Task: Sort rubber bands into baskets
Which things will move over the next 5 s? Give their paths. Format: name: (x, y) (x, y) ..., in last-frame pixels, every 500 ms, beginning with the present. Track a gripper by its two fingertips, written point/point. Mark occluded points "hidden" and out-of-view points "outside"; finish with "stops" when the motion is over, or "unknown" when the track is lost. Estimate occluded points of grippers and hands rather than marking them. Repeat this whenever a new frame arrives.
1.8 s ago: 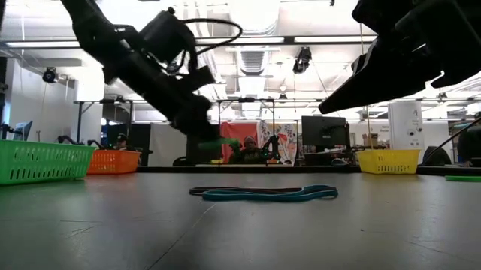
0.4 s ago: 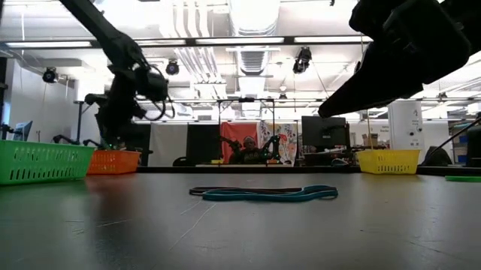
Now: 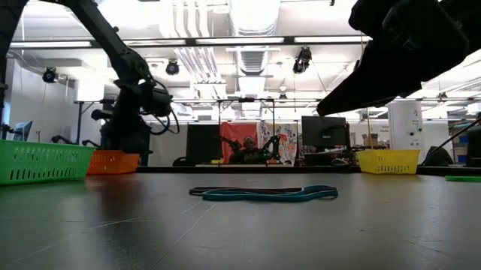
black rubber band: (245, 191) (245, 191) (245, 191) (245, 191) (245, 191) (245, 191) (246, 191) (244, 185) (240, 175) (167, 158) (157, 167)
teal rubber band: (271, 194) (271, 194) (271, 194) (271, 194) (271, 194) (271, 194) (271, 194) (266, 194) (258, 194) stops
left gripper: (111, 156)/(115, 156) (109, 156)/(122, 156) (126, 129)/(133, 127) (145, 84)/(152, 80) (174, 83)/(179, 75) (206, 123)/(210, 118) (248, 169)/(251, 165) (255, 172)/(257, 168) (238, 146)/(240, 142) (175, 113)/(178, 110) (169, 138)/(172, 135)
right gripper: (321, 116)/(316, 110) (307, 91)/(304, 83) (298, 86)/(294, 74) (300, 88)/(297, 78) (308, 93)/(304, 85) (315, 96)/(311, 88) (317, 98)/(312, 90) (319, 102)/(315, 95) (322, 109)/(319, 102) (325, 113)/(321, 105) (325, 113)/(321, 105)

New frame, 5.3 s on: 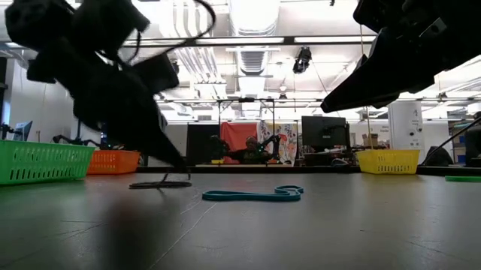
left gripper: (185, 173)/(188, 171) (183, 178)/(188, 175) (179, 181)/(184, 177) (174, 183)/(180, 179) (170, 185)/(177, 181) (120, 173)/(125, 169) (69, 160)/(74, 158) (34, 154)/(43, 153) (64, 114)/(69, 112) (140, 33)/(143, 29) (170, 41)/(173, 35)
right gripper: (325, 113)/(321, 105) (327, 116)/(322, 110) (327, 117)/(323, 110) (327, 117)/(323, 111) (328, 118)/(323, 111) (332, 114)/(328, 107) (337, 110)/(332, 103) (337, 111)/(332, 104) (301, 129)/(297, 121) (279, 177)/(272, 169) (267, 198)/(258, 187)

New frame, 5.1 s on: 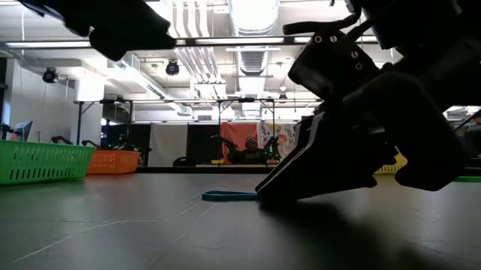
teal rubber band: (254, 194) (267, 187) (301, 172) (340, 160) (379, 147) hidden hidden hidden hidden hidden hidden
left gripper: (174, 47)/(176, 41) (194, 77)/(196, 71) (198, 79)/(201, 72) (195, 86)/(199, 80) (192, 93)/(196, 87) (191, 96)/(195, 91) (191, 99)/(194, 93) (191, 101)/(194, 95) (193, 102)/(197, 96) stops
right gripper: (265, 201)/(256, 189) (281, 184)/(276, 177) (311, 158)/(309, 155) (342, 147)/(342, 144) (372, 135)/(375, 134) (370, 128)/(368, 129) (361, 122)/(352, 124) (375, 128)/(364, 129) (426, 150)/(418, 149) (468, 170)/(462, 166) (470, 176)/(465, 173)

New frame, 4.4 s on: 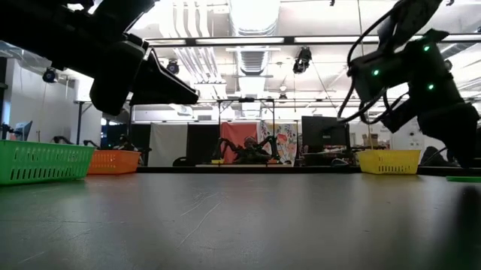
green rubber band: (464, 178) (464, 177) (464, 175) (372, 169) (279, 162) (201, 164) (197, 175) (205, 182) stops
left gripper: (195, 103)/(199, 97) (195, 103)/(199, 97) (195, 103)/(199, 97) (164, 93)/(168, 87) (134, 82)/(137, 77) (99, 81)/(103, 76) (119, 92)/(124, 86) (165, 128)/(174, 120) (190, 152)/(188, 145) (214, 176)/(203, 171) (225, 185)/(197, 181)
right gripper: (467, 169)/(461, 165) (469, 175)/(464, 172) (471, 181)/(467, 178) (375, 169)/(371, 167) (279, 158)/(276, 155) (194, 158)/(192, 154) (188, 175)/(185, 171) (238, 167)/(229, 156) (248, 163)/(242, 155) (259, 159)/(254, 154) (263, 157)/(259, 153)

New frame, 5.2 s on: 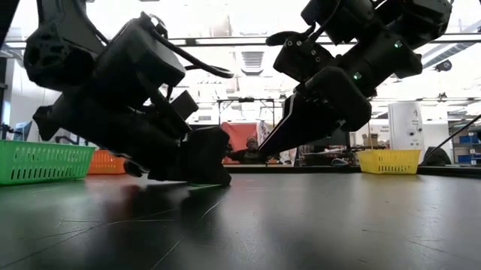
left gripper: (226, 185)/(189, 181) (199, 187)/(192, 184) (209, 155)/(203, 153) (174, 129)/(170, 127) (137, 127)/(134, 126) (126, 148)/(123, 147) (128, 156)/(122, 155) (132, 158)/(122, 157) (132, 154)/(122, 153) (133, 139)/(123, 137) (133, 97)/(139, 92)
right gripper: (262, 157)/(259, 152) (263, 157)/(259, 153) (264, 157)/(261, 152) (268, 158)/(263, 153) (270, 158)/(266, 153) (271, 158)/(266, 153) (271, 158)/(266, 153) (273, 161)/(268, 156) (273, 161)/(268, 156) (265, 151)/(261, 146) (262, 132)/(258, 125)

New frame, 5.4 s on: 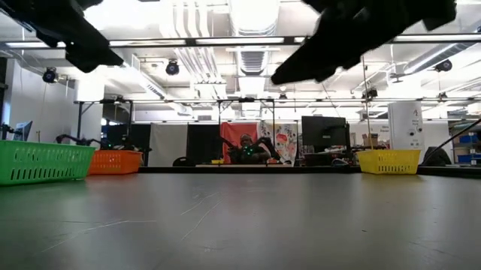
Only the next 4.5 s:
left gripper: (120, 66)/(123, 61) (123, 50)/(110, 29) (117, 22)/(122, 0) (122, 25)/(103, 7) (112, 37)/(92, 22) (112, 39)/(92, 25) (112, 53)/(92, 39) (114, 56)/(95, 42) (121, 68)/(105, 57) (119, 72)/(104, 61)
right gripper: (275, 84)/(271, 78) (328, 34)/(325, 29) (365, 26)/(362, 21) (406, 15)/(425, 2) (399, 15)/(416, 2) (380, 61)/(391, 48) (374, 64)/(385, 52) stops

